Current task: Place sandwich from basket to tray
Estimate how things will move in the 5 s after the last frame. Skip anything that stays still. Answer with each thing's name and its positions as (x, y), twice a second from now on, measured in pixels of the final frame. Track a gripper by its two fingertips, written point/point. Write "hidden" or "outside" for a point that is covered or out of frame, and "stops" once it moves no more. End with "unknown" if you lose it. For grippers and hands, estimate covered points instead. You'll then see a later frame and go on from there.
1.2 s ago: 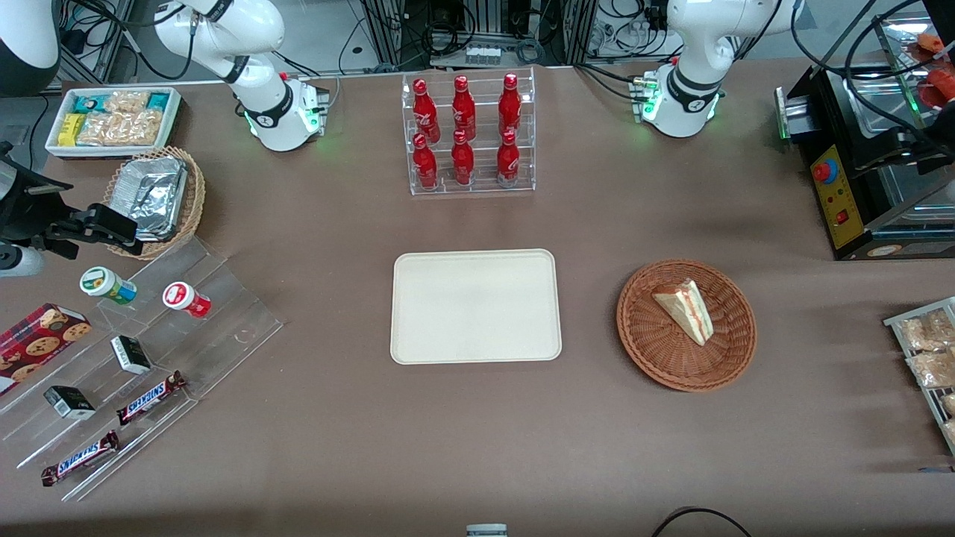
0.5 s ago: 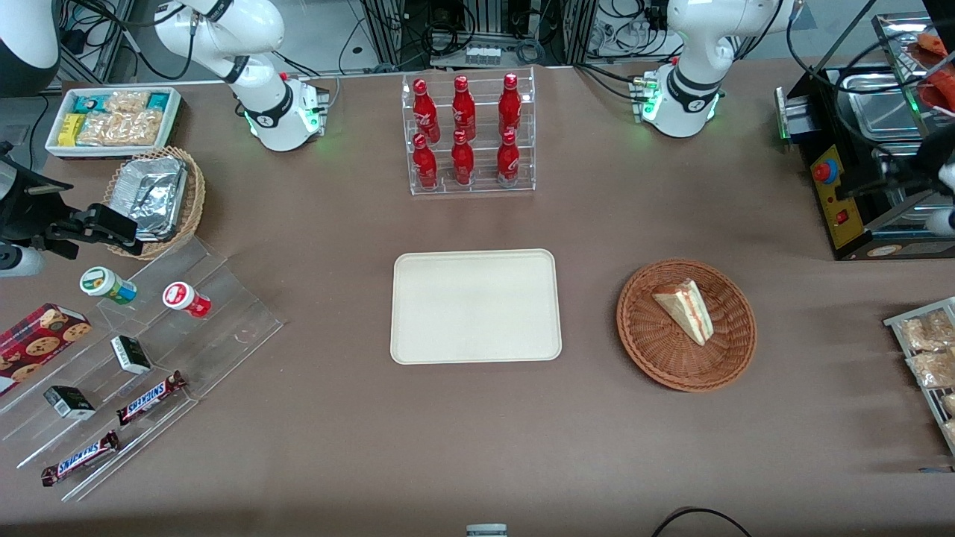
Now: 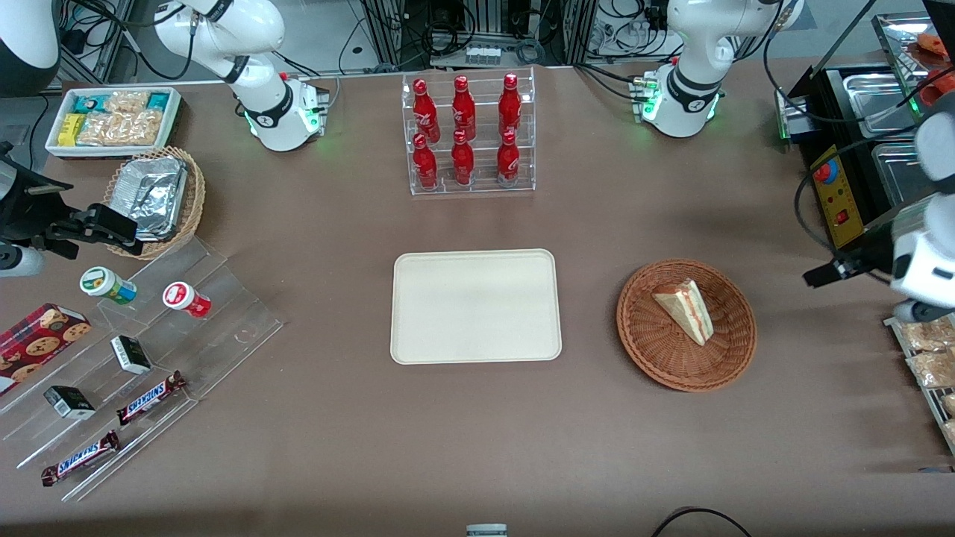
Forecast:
triangular sandwich: (685, 309) (685, 309) (685, 309) (685, 309) (685, 310) (686, 312) (686, 308) (633, 313) (536, 325) (495, 316) (486, 313)
gripper: (807, 280)/(854, 260) (745, 315)/(779, 288) (696, 325)/(728, 300) (688, 323)/(718, 299) (674, 318)/(705, 294) (677, 308)/(696, 293) (690, 294)/(698, 288) (635, 294)/(642, 291) (528, 308)/(535, 307) (490, 302)/(496, 301) (477, 304)/(497, 303)

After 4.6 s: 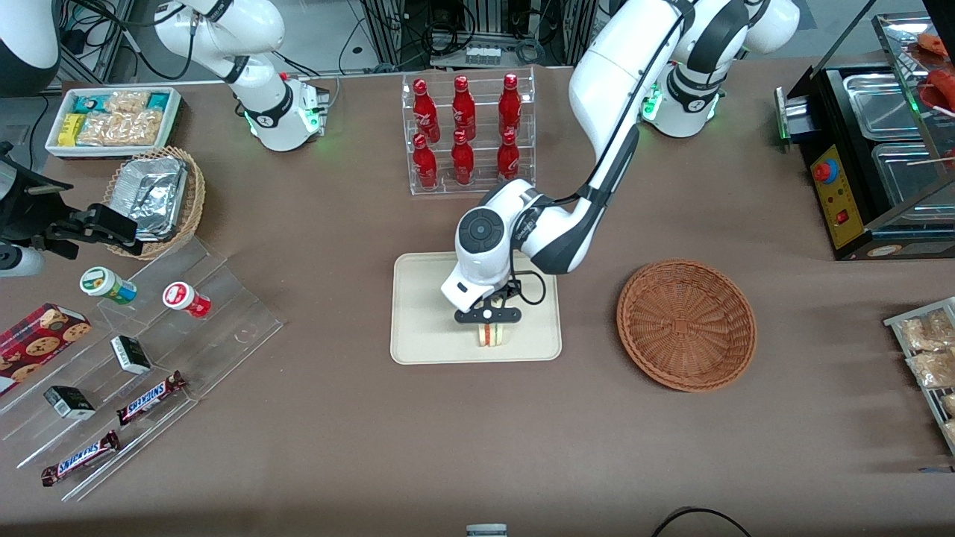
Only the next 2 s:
gripper: (487, 302)/(494, 301) (474, 307)/(501, 306) (570, 292)/(619, 273) (722, 242)/(777, 222) (820, 189)/(879, 181)

